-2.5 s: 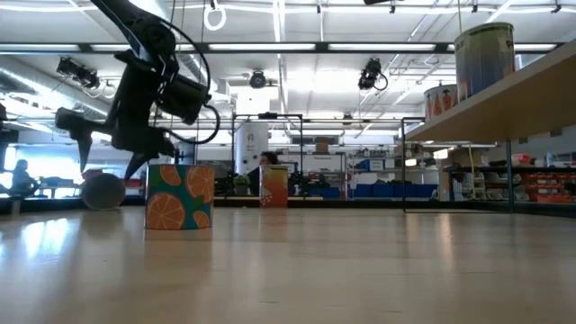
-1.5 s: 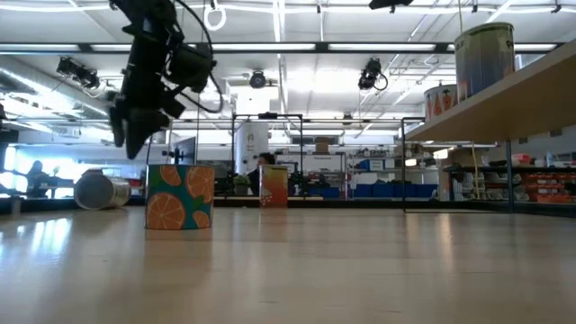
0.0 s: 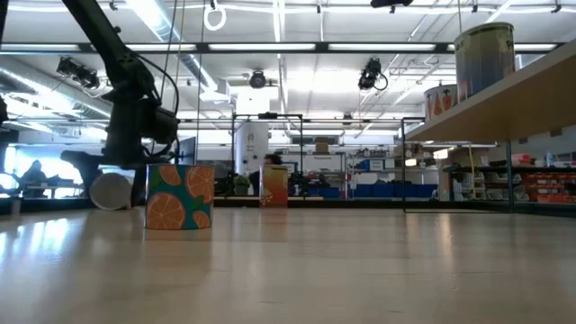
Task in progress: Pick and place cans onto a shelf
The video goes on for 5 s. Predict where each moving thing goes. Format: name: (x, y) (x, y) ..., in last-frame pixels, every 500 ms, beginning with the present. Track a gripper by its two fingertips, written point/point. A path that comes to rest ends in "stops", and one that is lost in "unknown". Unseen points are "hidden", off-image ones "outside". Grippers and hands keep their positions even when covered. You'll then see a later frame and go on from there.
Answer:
peaches can: (112, 191) (201, 104) (255, 39) (257, 5) (257, 3) (256, 2) (259, 0) (268, 0) (300, 0) (335, 0) hidden
robot's left gripper: (93, 206)/(131, 208) (221, 143)/(242, 121) (269, 45)/(267, 13) (274, 22)/outside (275, 17)/outside (278, 16)/outside (278, 15)/outside (280, 14)/outside (287, 23)/outside (246, 53)/(261, 15) (226, 71)/(245, 38)
robot's right gripper: outside/(373, 0) outside outside outside outside outside outside outside outside outside outside

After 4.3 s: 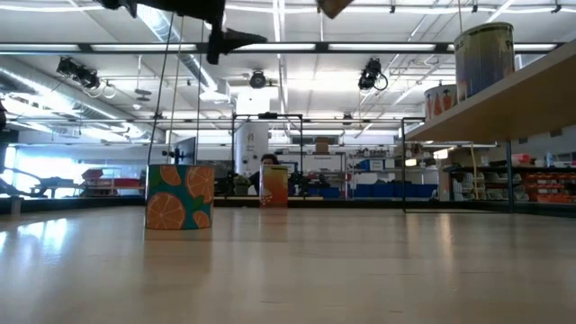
peaches can: (335, 0) hidden hidden hidden hidden (571, 22) (570, 22) (570, 22) (573, 20) (573, 19) (560, 26)
robot's left gripper: (268, 40)/outside (228, 67)/(247, 33) (226, 70)/(245, 37) (226, 70)/(245, 36) (229, 67)/(246, 37) (247, 56)/(261, 22) (274, 28)/outside (274, 19)/outside (271, 23)/outside (269, 28)/(287, 1) (266, 23)/outside

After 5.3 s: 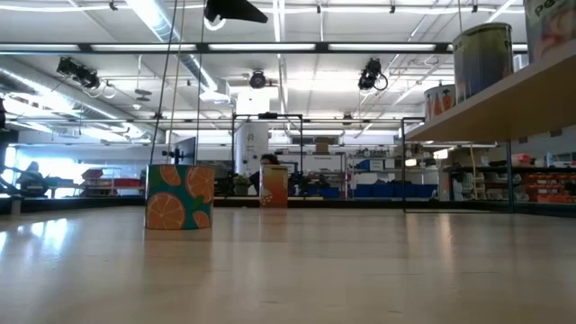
peaches can: (558, 27) (552, 35) (550, 42) (548, 49) (546, 55) stops
robot's left gripper: (268, 20)/outside (268, 21)/outside (268, 20)/outside (268, 20)/outside (268, 20)/outside (268, 19)/outside (271, 11)/outside (237, 13)/outside (238, 69)/(254, 46) (237, 123)/(255, 111) (250, 144)/(262, 137)
robot's right gripper: outside outside outside (561, 35)/(561, 36) (563, 31)/(562, 32) outside outside outside outside outside outside

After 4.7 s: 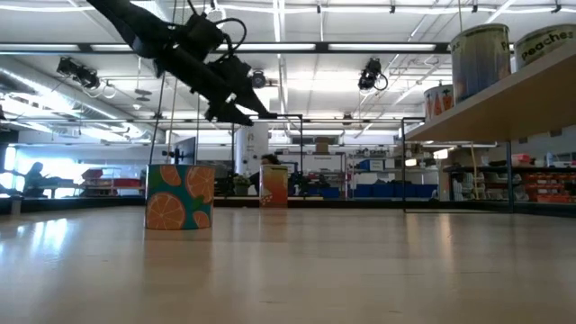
robot's left gripper: (254, 126)/(267, 115) (257, 149)/(267, 143) (271, 163)/(280, 160) (277, 170)/(288, 170) (272, 169)/(286, 168) (278, 169)/(291, 167) (273, 165)/(285, 159) (276, 165)/(290, 159) (274, 158)/(290, 150) (274, 167)/(292, 167) (266, 167)/(287, 167)
robot's right gripper: outside outside outside/(323, 4) outside/(330, 19) (312, 3)/(331, 23) (312, 4)/(332, 24) (312, 8)/(332, 30) stops

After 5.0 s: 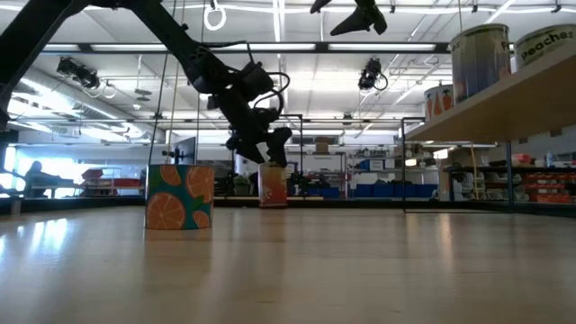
red and yellow can: (273, 185) (278, 185) (291, 92) hidden hidden hidden hidden hidden hidden (574, 3) (574, 5)
robot's left gripper: (266, 167)/(287, 167) (275, 180)/(294, 178) (293, 90)/(300, 73) outside outside outside outside outside outside outside outside
robot's right gripper: (312, 10)/(332, 32) (312, 9)/(332, 30) outside outside outside outside outside outside outside outside outside

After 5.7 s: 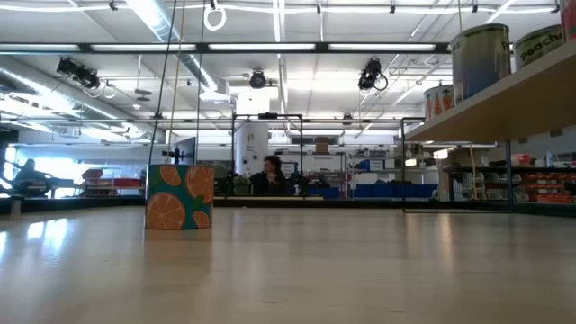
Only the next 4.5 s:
red and yellow can: (574, 11) (574, 11) (567, 14) (538, 25) (531, 29) stops

